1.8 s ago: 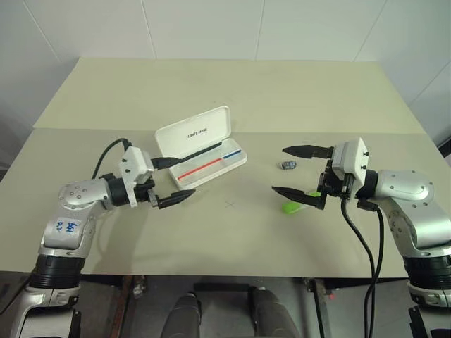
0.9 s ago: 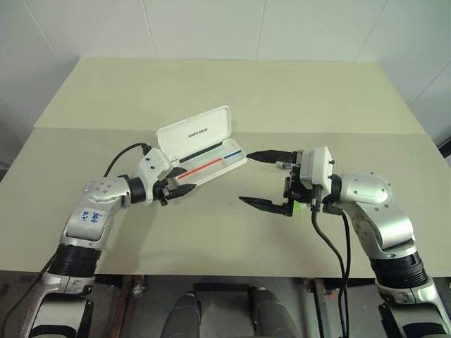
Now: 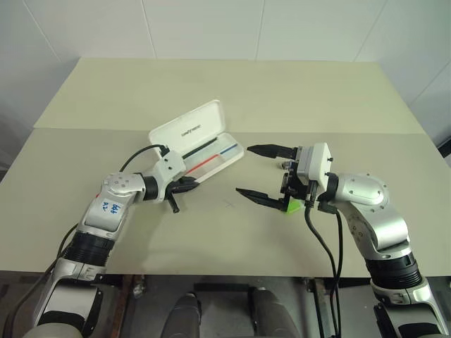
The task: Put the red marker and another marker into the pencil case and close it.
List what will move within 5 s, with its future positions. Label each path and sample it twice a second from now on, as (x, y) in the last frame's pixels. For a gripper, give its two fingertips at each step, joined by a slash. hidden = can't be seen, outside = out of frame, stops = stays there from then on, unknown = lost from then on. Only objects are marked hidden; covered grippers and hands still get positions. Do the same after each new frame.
white pencil case: (196, 143) (207, 159) (218, 173) (227, 183) stops
left gripper: (196, 179)/(199, 183) (196, 192)/(199, 197) (200, 205)/(202, 210) (205, 213)/(206, 219) (207, 213)/(206, 229) (202, 210)/(198, 241) (179, 200)/(178, 236) (133, 187)/(142, 220) (102, 178)/(118, 205) (107, 175)/(124, 198) (121, 183)/(130, 195)
right gripper: (247, 149)/(235, 189) (258, 150)/(248, 189) (272, 157)/(262, 196) (281, 164)/(270, 201) (281, 162)/(269, 199) (278, 161)/(267, 198) (274, 160)/(264, 198) (264, 164)/(259, 206) (258, 165)/(255, 208) (260, 158)/(254, 201) (263, 155)/(254, 197)

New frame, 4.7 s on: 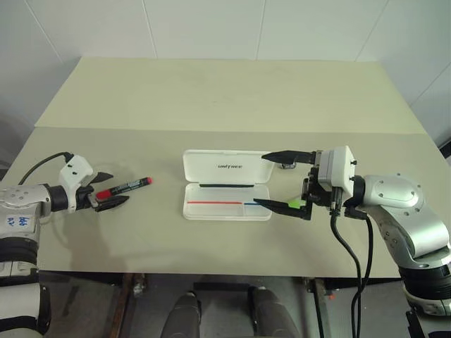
red and black marker: (124, 189) (127, 190) (134, 166) (156, 144) (202, 180) (218, 185) (221, 188) (223, 189) (222, 189) stops
left gripper: (113, 176)/(130, 197) (125, 187)/(130, 194) (134, 164)/(140, 169) (153, 144)/(161, 151) (200, 176)/(203, 186) (216, 181)/(218, 191) (219, 184)/(221, 194) (222, 186)/(223, 198) (223, 184)/(224, 208) (220, 184)/(220, 215) (217, 184)/(215, 222)
right gripper: (261, 156)/(253, 199) (264, 154)/(254, 196) (264, 154)/(254, 196) (267, 161)/(257, 201) (271, 167)/(263, 207) (274, 166)/(265, 205) (275, 163)/(264, 203) (276, 162)/(264, 201) (277, 162)/(266, 201) (284, 169)/(281, 205) (290, 176)/(296, 209)

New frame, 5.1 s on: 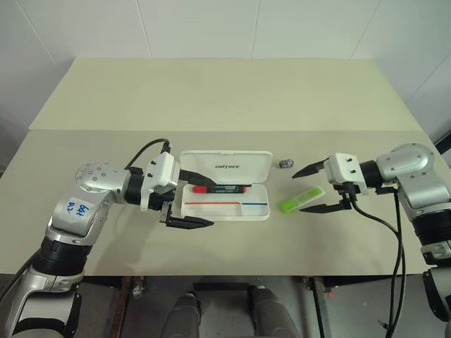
green highlighter: (302, 200) (303, 200) (304, 200) (305, 201) (284, 192) (233, 195) (209, 208) (209, 206) (210, 209) stops
left gripper: (216, 184)/(214, 223) (214, 186)/(213, 225) (214, 188)/(212, 227) (213, 190)/(211, 229) (197, 194)/(195, 231) (178, 200)/(175, 236) (171, 202)/(169, 238) (168, 202)/(167, 239) (169, 202)/(168, 239) (171, 201)/(169, 238) (177, 197)/(175, 234)
right gripper: (292, 177)/(300, 210) (296, 184)/(303, 210) (302, 189)/(307, 207) (308, 194)/(312, 205) (289, 186)/(291, 200) (242, 190)/(242, 207) (215, 202)/(215, 217) (214, 199)/(214, 214) (215, 199)/(215, 219) (222, 197)/(224, 227) (248, 196)/(253, 229)

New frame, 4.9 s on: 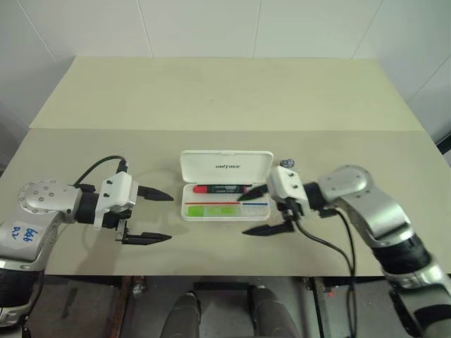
white pencil case: (226, 185) (223, 185) (223, 185) (221, 185) (216, 185) stops
red and black marker: (220, 189) (216, 189) (216, 189) (215, 189) (211, 189) stops
green highlighter: (214, 211) (210, 211) (210, 211) (209, 211) (205, 211) stops
small blue-gray eraser: (287, 163) (283, 163) (283, 163) (282, 162) (277, 161) stops
left gripper: (174, 199)/(172, 237) (189, 186)/(190, 223) (185, 143)/(187, 180) (191, 135)/(193, 171) (194, 135)/(197, 169) (195, 132)/(198, 167) (197, 132)/(201, 167) stops
right gripper: (237, 200)/(242, 232) (293, 182)/(296, 215) (293, 149)/(291, 180) (280, 146)/(276, 173) (281, 147)/(275, 171) (271, 152)/(267, 168) (272, 157)/(270, 161) (276, 154)/(273, 161) (274, 153)/(272, 165) stops

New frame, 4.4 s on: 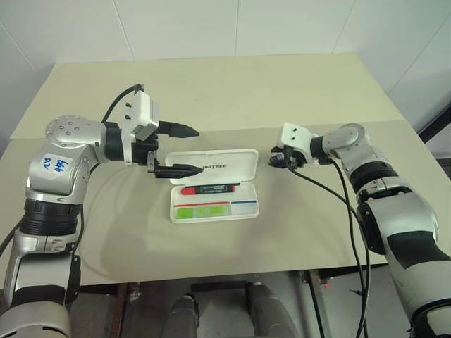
white pencil case: (215, 185) (215, 185) (215, 185) (215, 185) (215, 185) (215, 185) (216, 185) (219, 185) (219, 185) (219, 185) (224, 185)
small blue-gray eraser: (277, 159) (277, 159) (277, 160) (278, 161) (282, 165) (287, 170) (279, 178) (257, 191) (247, 206) (245, 211) (249, 211)
left gripper: (199, 134)/(204, 170) (199, 134)/(204, 169) (199, 133)/(204, 169) (199, 136)/(204, 172) (201, 148)/(204, 184) (203, 161)/(204, 197) (205, 176)/(203, 211) (205, 187)/(203, 224) (202, 192)/(200, 228) (202, 192)/(200, 229) (199, 192)/(195, 228)
right gripper: (270, 151)/(268, 164) (271, 153)/(269, 163) (272, 155)/(270, 162) (273, 157)/(272, 163) (278, 162)/(277, 168) (283, 167)/(282, 174) (275, 175)/(274, 183) (252, 187)/(251, 194) (242, 202)/(240, 209) (239, 188)/(237, 219) (252, 183)/(250, 215)

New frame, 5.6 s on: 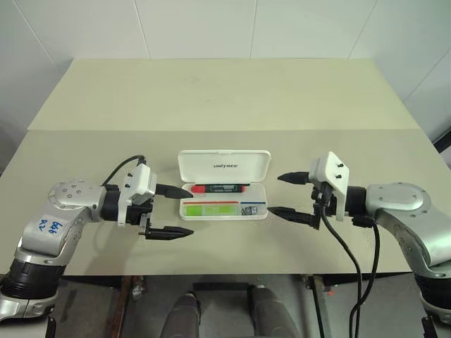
white pencil case: (224, 185) (224, 185) (228, 185) (228, 185) (228, 185) (228, 185) (228, 185) (228, 189) (229, 196) (230, 201) (230, 201)
left gripper: (194, 196)/(194, 232) (196, 199)/(204, 236) (199, 195)/(209, 232) (178, 174)/(187, 207) (165, 173)/(173, 195) (174, 165)/(179, 176) (188, 153)/(191, 160) (195, 167)/(198, 172) (202, 192)/(204, 196) (213, 212)/(214, 215) (217, 203)/(218, 206)
right gripper: (277, 178)/(267, 208) (298, 175)/(283, 206) (304, 177)/(288, 207) (295, 172)/(278, 201) (290, 164)/(275, 195) (288, 157)/(272, 189) (287, 154)/(271, 186) (287, 156)/(271, 188) (285, 162)/(270, 193) (283, 168)/(269, 199) (280, 174)/(266, 205)

